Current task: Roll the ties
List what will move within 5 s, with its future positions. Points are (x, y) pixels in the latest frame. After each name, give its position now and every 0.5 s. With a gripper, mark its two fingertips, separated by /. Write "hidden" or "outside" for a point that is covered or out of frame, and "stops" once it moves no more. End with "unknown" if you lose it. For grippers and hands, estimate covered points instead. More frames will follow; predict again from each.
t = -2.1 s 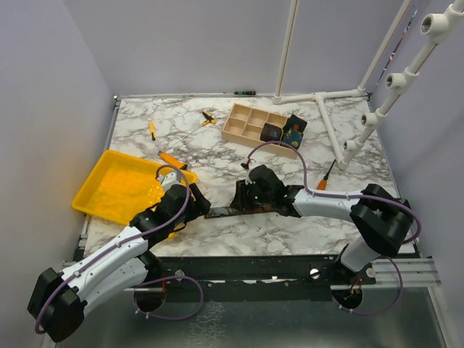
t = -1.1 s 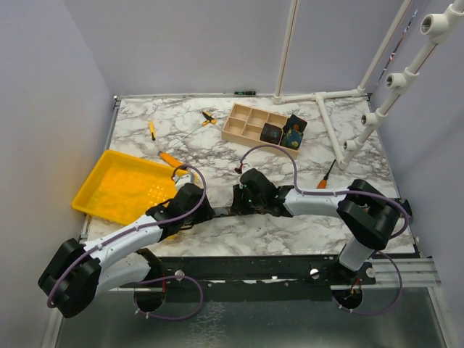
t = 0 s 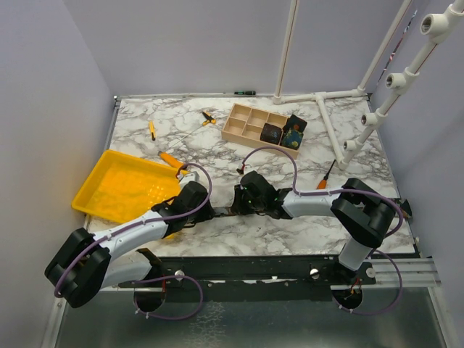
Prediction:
robot's left gripper: (202, 213)/(213, 211) (203, 212)/(212, 210) (210, 211)/(212, 211) (211, 208)/(211, 208) (223, 205)/(223, 205) (222, 207)/(222, 207) (220, 206)/(220, 206) (220, 206)/(220, 206) (222, 206)/(222, 206) (233, 211)/(233, 211) (235, 211)/(240, 212)
robot's right gripper: (232, 209)/(234, 209) (232, 209)/(234, 209) (232, 209)/(233, 209) (229, 209)/(229, 209) (218, 211)/(218, 211) (223, 211)/(223, 211) (224, 212)/(224, 212) (215, 213)/(215, 213) (243, 200)/(248, 200) (261, 201)/(267, 201) (264, 204)/(270, 204)

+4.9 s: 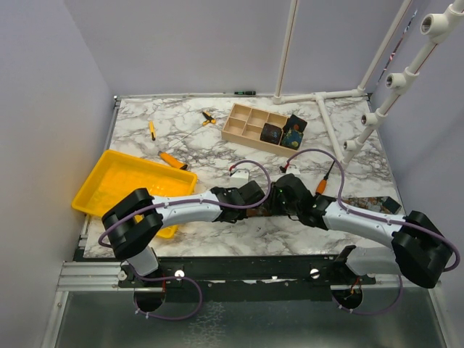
robot's left gripper: (237, 211)/(238, 212) (232, 208)/(244, 209) (213, 208)/(231, 207) (206, 207)/(221, 204) (209, 211)/(222, 209) (209, 216)/(221, 212) (214, 218)/(224, 212) (216, 220)/(225, 215) (220, 221)/(221, 221) (218, 209)/(218, 209) (213, 207)/(213, 207)
robot's right gripper: (264, 204)/(270, 204) (262, 203)/(272, 203) (241, 210)/(252, 209) (236, 211)/(241, 212) (234, 212)/(236, 212) (234, 215)/(234, 215) (235, 216)/(236, 216) (236, 217)/(237, 217) (237, 218)/(237, 217) (237, 213)/(243, 212) (233, 200)/(237, 200)

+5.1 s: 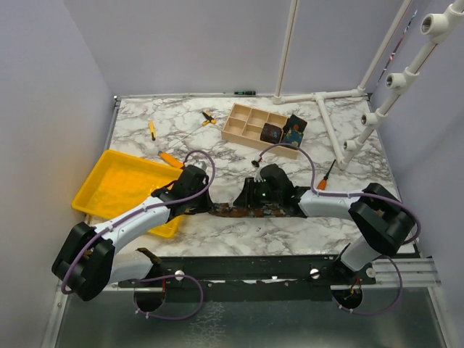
robot's left gripper: (213, 207)/(213, 207) (217, 210)/(217, 210) (217, 210)/(217, 210) (217, 210)/(217, 210) (217, 210)/(217, 210) (217, 210)/(217, 210) (217, 211)/(217, 211) (230, 213)/(230, 213) (231, 210)/(232, 210) (230, 204)/(230, 204) (230, 203)/(230, 203)
robot's right gripper: (234, 204)/(238, 204) (239, 209)/(244, 209) (229, 200)/(231, 200) (232, 209)/(232, 209) (230, 202)/(230, 202) (230, 214)/(230, 214) (230, 215)/(230, 215) (224, 215)/(224, 215) (222, 214)/(222, 214) (230, 211)/(233, 211) (224, 211)/(225, 211)

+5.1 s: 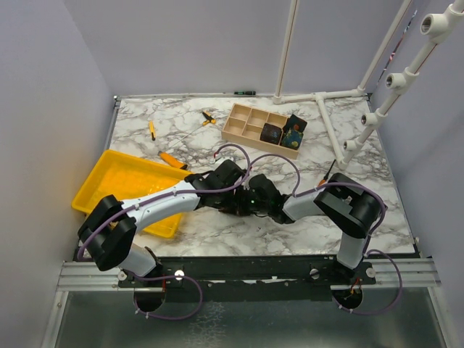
robot's left gripper: (230, 202)/(230, 202) (231, 202)/(231, 202) (231, 201)/(231, 201) (238, 201)/(238, 201) (242, 200)/(250, 201) (239, 196)/(256, 200) (208, 187)/(230, 186) (210, 189)/(230, 188) (223, 194)/(240, 195) (225, 200)/(239, 199) (232, 201)/(243, 200)
robot's right gripper: (224, 211)/(224, 211) (223, 211)/(223, 211) (237, 210)/(240, 209) (255, 213)/(259, 213) (259, 214)/(263, 214) (258, 213)/(266, 213) (243, 198)/(252, 198) (248, 198)/(252, 199) (251, 201)/(254, 201) stops

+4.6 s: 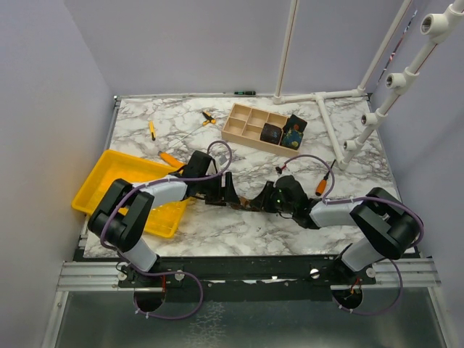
orange and grey patterned tie: (313, 207) (312, 207) (310, 207) (304, 206) (287, 204) (279, 203) (282, 203) (286, 203) (283, 202) (277, 202) (278, 203)
robot's left gripper: (227, 203)/(240, 202) (233, 201)/(243, 200) (237, 203)/(240, 202) (234, 202)/(234, 202) (212, 201)/(213, 200) (200, 199)/(201, 199) (206, 200)/(207, 201) (221, 197)/(222, 198) (211, 193)/(212, 194) (199, 192)/(200, 192) (209, 193)/(211, 194)
robot's right gripper: (252, 203)/(254, 203) (251, 203)/(254, 203) (251, 204)/(254, 204) (253, 203)/(261, 204) (260, 202)/(267, 203) (265, 206)/(271, 207) (270, 212)/(275, 213) (271, 214)/(277, 215) (268, 207)/(274, 208) (271, 210)/(276, 210) (273, 213)/(278, 214)

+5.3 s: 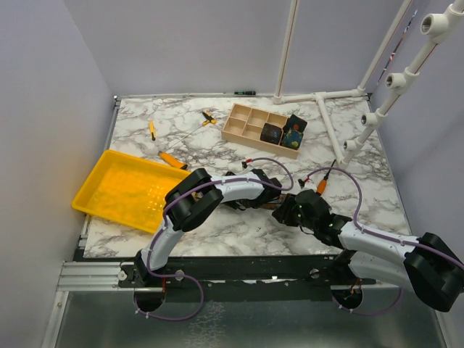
orange and grey patterned tie: (278, 203) (277, 202) (270, 201) stops
robot's left gripper: (209, 195)/(218, 200) (212, 189)/(231, 197) (193, 185)/(215, 185) (191, 192)/(208, 191) (190, 191)/(209, 189) (192, 190)/(210, 188) (192, 193)/(211, 191) (193, 192)/(211, 191) (196, 189)/(213, 187) (201, 187)/(218, 185) (201, 186)/(216, 184)
robot's right gripper: (273, 213)/(278, 214) (273, 213)/(280, 214) (247, 206)/(252, 206) (219, 207)/(224, 207) (217, 202)/(227, 203) (220, 197)/(227, 198) (220, 197)/(224, 197) (219, 189)/(223, 189) (223, 190)/(227, 190) stops

